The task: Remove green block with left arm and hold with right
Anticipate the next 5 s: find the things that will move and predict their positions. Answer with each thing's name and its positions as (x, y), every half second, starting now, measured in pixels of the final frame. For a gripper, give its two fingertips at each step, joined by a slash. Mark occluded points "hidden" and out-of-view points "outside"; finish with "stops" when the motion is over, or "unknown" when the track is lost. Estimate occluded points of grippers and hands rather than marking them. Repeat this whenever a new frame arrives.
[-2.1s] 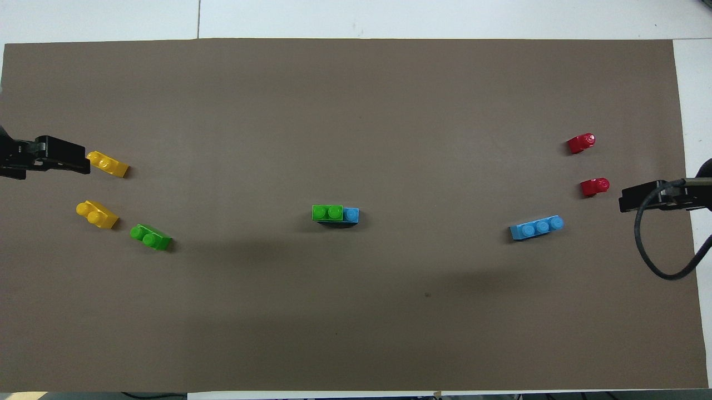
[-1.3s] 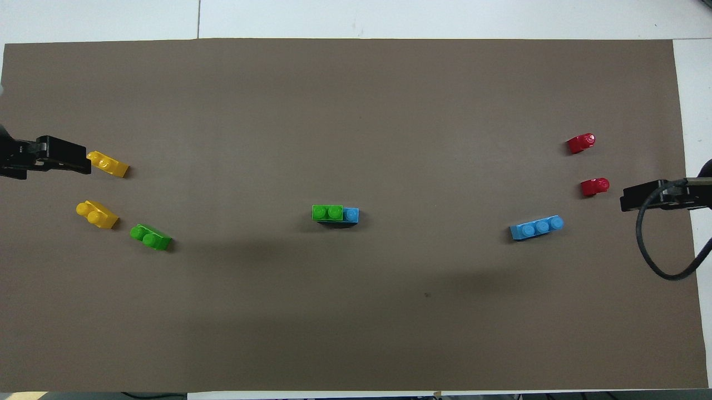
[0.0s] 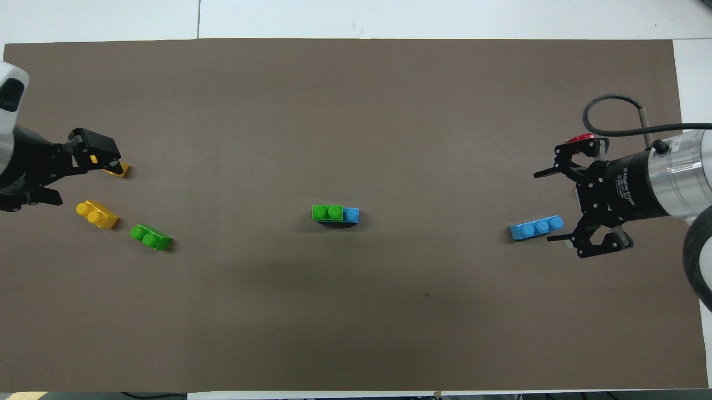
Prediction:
robot's left gripper: (116, 168)/(59, 197) (194, 172)/(170, 225) (244, 183)/(241, 236) (294, 186)/(298, 232) (306, 184)/(310, 227) (308, 186)/(314, 228) (313, 187)/(320, 227) (319, 192)/(325, 232) stops
robot's right gripper: (550, 235)/(537, 178) (509, 233)/(498, 181) (438, 223)/(432, 176) (395, 230)/(394, 187) (375, 242)/(376, 202) (362, 240)/(365, 201) (359, 233)/(362, 195) (346, 232)/(350, 193) (351, 226)/(355, 190) (353, 224)/(356, 191) (352, 215)/(353, 199)

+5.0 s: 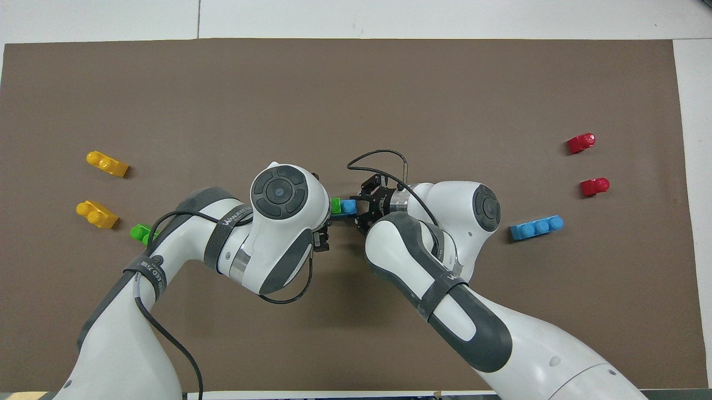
green block: (326, 206) (326, 204) (325, 204) (317, 203) (280, 197) (208, 184) (159, 183) stops
long blue block: (335, 208) (335, 207) (335, 207) (336, 206) (348, 194) (405, 165) (493, 157) (512, 167) (523, 173) stops
robot's left gripper: (317, 194)/(323, 234) (316, 194)/(323, 233) (316, 199)/(319, 214) (312, 198)/(315, 213) (281, 192)/(283, 209) (191, 173)/(187, 190) (155, 173)/(150, 188) (158, 174)/(151, 187) (161, 174)/(154, 188) (157, 167)/(141, 193) (145, 147)/(122, 181)
robot's right gripper: (352, 215)/(353, 199) (352, 214)/(353, 200) (352, 214)/(353, 200) (352, 214)/(353, 200) (354, 206)/(355, 192) (428, 163)/(427, 147) (521, 164)/(519, 148) (544, 173)/(541, 158) (540, 176)/(536, 162) stops

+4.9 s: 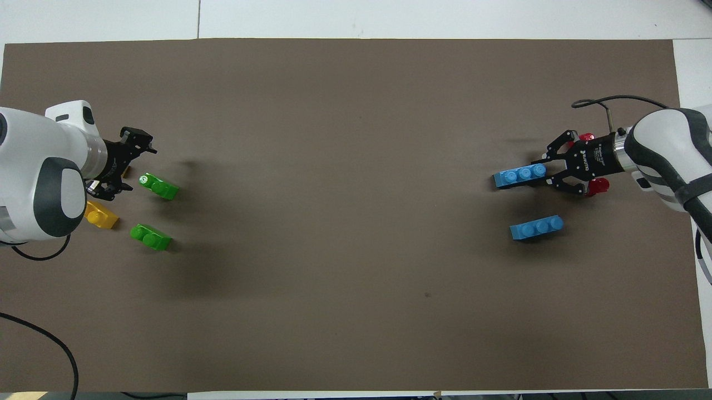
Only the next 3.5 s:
robot's left gripper: (150, 150)/(128, 184) (125, 142)/(90, 174) (101, 155)/(50, 174) (85, 177)/(28, 185) (75, 175)/(14, 181) stops
robot's right gripper: (536, 178)/(533, 164) (541, 181)/(536, 155) (560, 178)/(552, 137) (606, 173)/(585, 131) (652, 160)/(607, 137) (659, 170)/(599, 167) (678, 181)/(616, 183) (684, 182)/(620, 185)

